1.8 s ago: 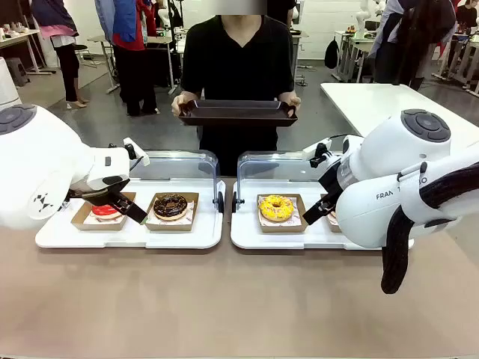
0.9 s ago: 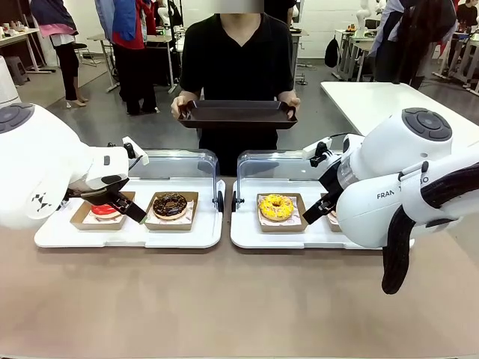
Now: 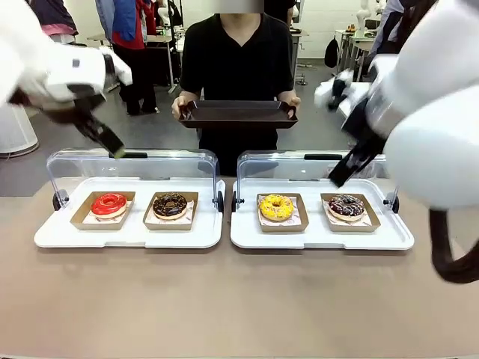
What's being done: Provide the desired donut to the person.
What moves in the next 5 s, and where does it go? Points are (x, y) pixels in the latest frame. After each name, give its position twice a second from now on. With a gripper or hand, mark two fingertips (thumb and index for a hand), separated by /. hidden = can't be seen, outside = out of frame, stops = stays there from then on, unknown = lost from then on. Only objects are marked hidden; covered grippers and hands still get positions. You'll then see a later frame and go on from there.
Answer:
hand on the left: (183, 102)/(179, 117) (182, 102)/(178, 116) (181, 101)/(178, 115) (182, 101)/(178, 115) (181, 102)/(178, 116) (181, 102)/(177, 116) (181, 103)/(177, 117) (181, 104)/(177, 117) (175, 90)/(173, 106) (167, 77)/(164, 96) (174, 100)/(167, 120)
robot's left gripper: (120, 158)/(93, 137) (106, 117)/(76, 94) (107, 119)/(78, 96) (72, 96)/(69, 95) outside/(24, 101) outside/(0, 103) outside stops
robot's right gripper: (364, 160)/(334, 185) (398, 79)/(354, 104) (397, 84)/(354, 110) (411, 102)/(391, 102) (458, 98)/(473, 88) outside outside stops

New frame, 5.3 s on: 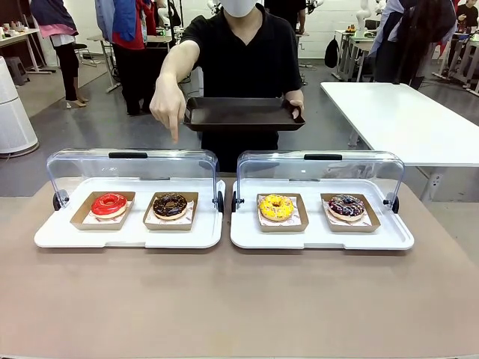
dark brown serving tray: (244, 114) (238, 114) (233, 114) (233, 115) (235, 115) (238, 115) stops
hand on the left: (182, 118)/(176, 142) (176, 117)/(171, 144) (171, 117)/(167, 143) (172, 117)/(169, 143) (173, 116)/(171, 142) (176, 117)/(174, 141) stops
hand on the right: (292, 102)/(295, 117) (287, 103)/(289, 118) (280, 104)/(283, 118) (281, 104)/(284, 118) (285, 104)/(287, 119) (289, 104)/(291, 119) stops
robot's left gripper: outside outside outside (43, 148)/(67, 138) (120, 190)/(132, 172) (137, 218)/(150, 195) (137, 217)/(150, 195) (132, 224)/(145, 200) (134, 237)/(145, 213) (135, 236)/(146, 212) (140, 235)/(150, 211)

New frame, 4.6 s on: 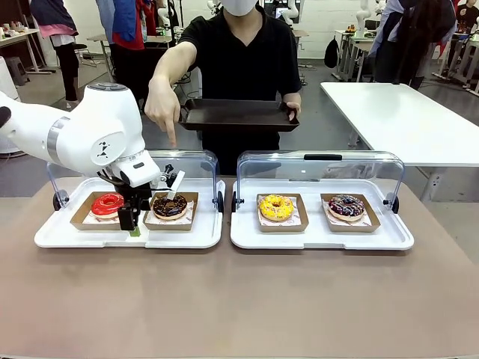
chocolate donut in a cardboard box: (171, 210) (171, 210) (171, 210) (171, 210) (171, 211) (171, 212) (171, 208) (163, 180) (154, 141) (153, 134) (154, 134)
dark brown serving tray: (239, 115) (240, 115) (240, 115) (240, 115) (241, 115) (242, 117) (241, 118) (237, 117) (233, 115) (228, 125) (224, 134)
hand on the left: (178, 119)/(174, 147) (179, 119)/(175, 148) (180, 120)/(176, 148) (180, 120)/(175, 147) (180, 118)/(175, 144) (179, 112)/(175, 130) (180, 105)/(176, 119) (181, 104)/(176, 119) (178, 103)/(172, 117) (170, 110)/(161, 123) (162, 117)/(151, 129)
hand on the right: (289, 104)/(292, 118) (289, 104)/(292, 118) (290, 103)/(292, 117) (290, 103)/(292, 118) (290, 104)/(293, 118) (291, 105)/(295, 120) (292, 106)/(295, 121) (291, 104)/(293, 121) (290, 100)/(292, 119) (291, 108)/(293, 129) (291, 116)/(294, 140)
robot's left gripper: (136, 236)/(147, 212) (140, 235)/(150, 212) (144, 241)/(153, 218) (150, 234)/(153, 227) (152, 233)/(153, 231) (152, 231)/(152, 231) (152, 227)/(152, 227) (125, 199)/(125, 199) (122, 149)/(122, 149) stops

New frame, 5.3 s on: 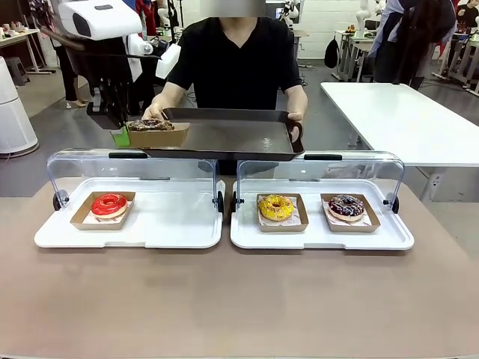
chocolate donut in a cardboard box: (156, 133) (177, 102) (183, 117) (187, 126) (185, 128) (184, 126) (184, 124) (185, 122) (189, 117) (199, 108) (205, 114)
dark brown serving tray: (223, 134) (222, 133) (223, 132) (223, 132) (222, 131) (222, 129) (222, 127) (222, 124) (224, 120) (231, 112) (235, 117)
hand on the left: (162, 117)/(151, 129) (156, 117)/(151, 134) (156, 117)/(153, 134) (156, 117)/(154, 134) (156, 117)/(153, 132) (155, 115)/(152, 130) (155, 112)/(153, 127) (156, 109)/(154, 124) (161, 104)/(159, 119) (176, 98)/(172, 111) (180, 103)/(177, 117)
hand on the right: (290, 116)/(294, 139) (288, 115)/(293, 138) (290, 114)/(295, 137) (289, 114)/(295, 137) (288, 113)/(294, 135) (287, 111)/(293, 133) (287, 109)/(292, 130) (286, 107)/(290, 128) (285, 105)/(289, 123) (282, 103)/(289, 115) (282, 106)/(289, 118)
robot's left gripper: (125, 143)/(125, 143) (150, 110)/(150, 110) (161, 124)/(161, 124) (165, 133)/(167, 131) (160, 134)/(169, 122) (159, 133)/(169, 121) (157, 132)/(169, 118) (98, 129)/(116, 109) (45, 183)/(66, 154) (46, 187)/(65, 158) (51, 182)/(68, 153)

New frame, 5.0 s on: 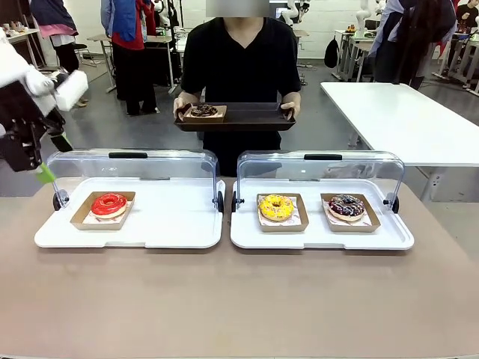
chocolate donut in a cardboard box: (205, 114) (204, 116) (203, 116) (202, 116) (201, 115) (201, 113) (199, 111) (197, 111) (194, 112) (190, 114) (190, 114)
dark brown serving tray: (235, 117) (234, 118) (233, 118) (232, 118) (231, 117) (230, 115) (228, 113) (227, 113) (224, 114) (220, 116) (220, 116)
hand on the left: (180, 103)/(177, 117) (179, 105)/(176, 120) (178, 106)/(174, 120) (178, 106)/(174, 120) (177, 107)/(174, 120) (177, 105)/(174, 117) (176, 104)/(172, 116) (174, 104)/(171, 116) (170, 104)/(167, 117) (166, 106)/(163, 119) (166, 107)/(163, 119)
hand on the right: (282, 106)/(289, 118) (281, 107)/(287, 120) (279, 106)/(287, 120) (284, 105)/(288, 121) (293, 104)/(291, 124) (287, 70)/(285, 81) (266, 103)/(268, 126) (267, 114)/(272, 139) (268, 118)/(272, 144) stops
robot's left gripper: (51, 182)/(68, 153) (20, 159)/(39, 134) outside outside stops
robot's right gripper: outside outside outside outside outside outside outside outside outside (430, 98)/(436, 113) (337, 106)/(336, 135)

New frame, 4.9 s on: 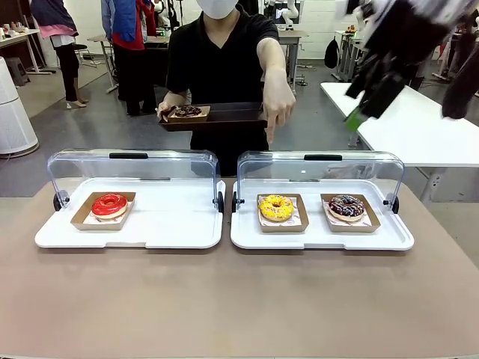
chocolate donut in a cardboard box: (189, 114) (196, 114) (201, 114) stops
dark brown serving tray: (219, 116) (225, 117) (230, 117) stops
hand on the left: (165, 107)/(162, 119) (172, 106)/(169, 119) (178, 105)/(175, 118) stops
robot's right gripper: (352, 97)/(351, 126) (310, 143)/(312, 173) (311, 145)/(314, 176) (309, 153)/(311, 183) (289, 194)/(290, 222) (294, 191)/(294, 220) (293, 195)/(294, 223) (292, 208)/(298, 234) (296, 220)/(301, 244) (295, 219)/(299, 244) (297, 216)/(300, 240)

